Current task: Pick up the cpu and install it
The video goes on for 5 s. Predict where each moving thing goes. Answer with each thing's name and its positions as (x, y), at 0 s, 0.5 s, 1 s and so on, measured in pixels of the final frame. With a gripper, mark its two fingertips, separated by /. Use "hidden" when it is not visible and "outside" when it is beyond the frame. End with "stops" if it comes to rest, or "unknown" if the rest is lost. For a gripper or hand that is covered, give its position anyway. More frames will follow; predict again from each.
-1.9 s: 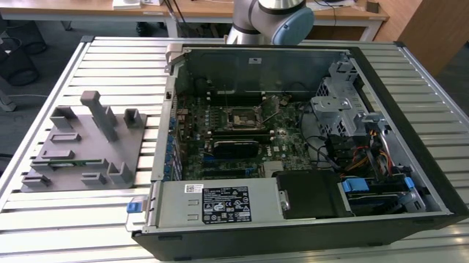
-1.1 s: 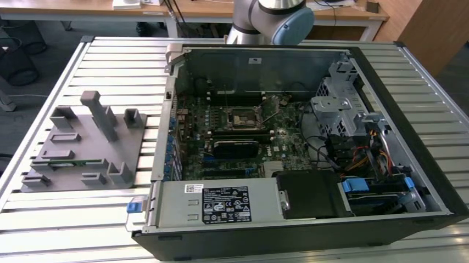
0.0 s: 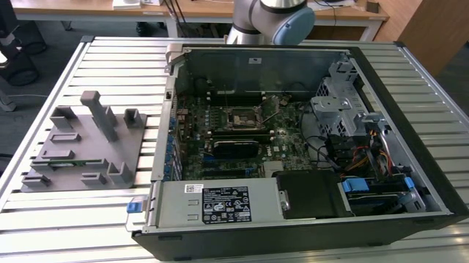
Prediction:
square silver CPU: (0, 58) (4, 58) (9, 58) (16, 58) (23, 58) (29, 58) (35, 58) (40, 58) (43, 58) (46, 58) (50, 58)
gripper: (22, 67)/outside (30, 67)/(0, 67) (37, 67)/(8, 67) (44, 67)/(15, 67) (51, 67)/(22, 66) (57, 67)/(28, 66) (61, 67)/(33, 66) (66, 67)/(37, 66) (68, 67)/(40, 66) (71, 67)/(42, 66) (75, 67)/(47, 66)

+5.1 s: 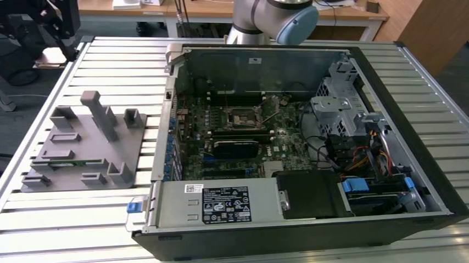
square silver CPU: (51, 58) (58, 58) (63, 58) (68, 58) (73, 58) (78, 58) (83, 58) (89, 58) (96, 58) (102, 58) (109, 58)
gripper: (76, 67)/(48, 66) (82, 66)/(53, 66) (86, 66)/(58, 66) (91, 66)/(62, 66) (96, 66)/(67, 66) (100, 66)/(72, 66) (104, 66)/(76, 66) (110, 66)/(81, 66) (115, 66)/(87, 66) (120, 66)/(92, 66) (126, 67)/(98, 66)

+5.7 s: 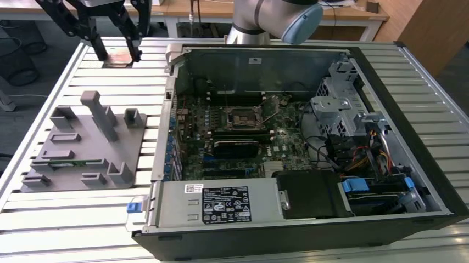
square silver CPU: (119, 58) (127, 58) (135, 58) (145, 58) (155, 58) (165, 58) (175, 57) (187, 57) (199, 57) (212, 56) (226, 56)
gripper: (137, 66)/(109, 66) (145, 66)/(117, 66) (153, 66)/(126, 66) (162, 66)/(135, 66) (173, 66)/(146, 66) (181, 67)/(154, 66) (191, 67)/(164, 67) (202, 65)/(176, 65) (214, 64)/(188, 64) (226, 64)/(201, 64) (237, 64)/(212, 64)

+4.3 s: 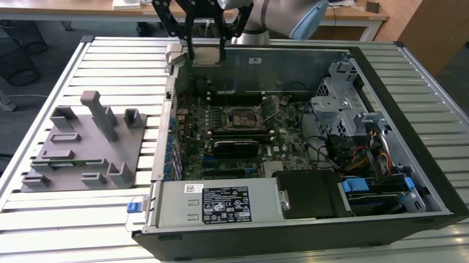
square silver CPU: (207, 56) (220, 56) (233, 56) (246, 56) (249, 56) stops
gripper: (221, 64)/(196, 64) (233, 64)/(208, 64) (243, 64)/(219, 64) (256, 64)/(231, 64) (261, 64)/(236, 64) (263, 64)/(238, 64) (263, 65)/(238, 64) (263, 67)/(238, 64) stops

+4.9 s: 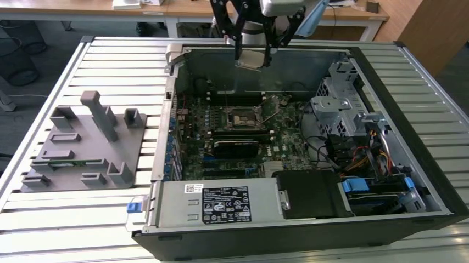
gripper: (263, 70)/(239, 64) (263, 70)/(239, 64) (262, 71)/(240, 64) (262, 72)/(240, 64) (261, 73)/(240, 64) (261, 75)/(241, 65) (260, 76)/(241, 65) (259, 77)/(241, 65) stops

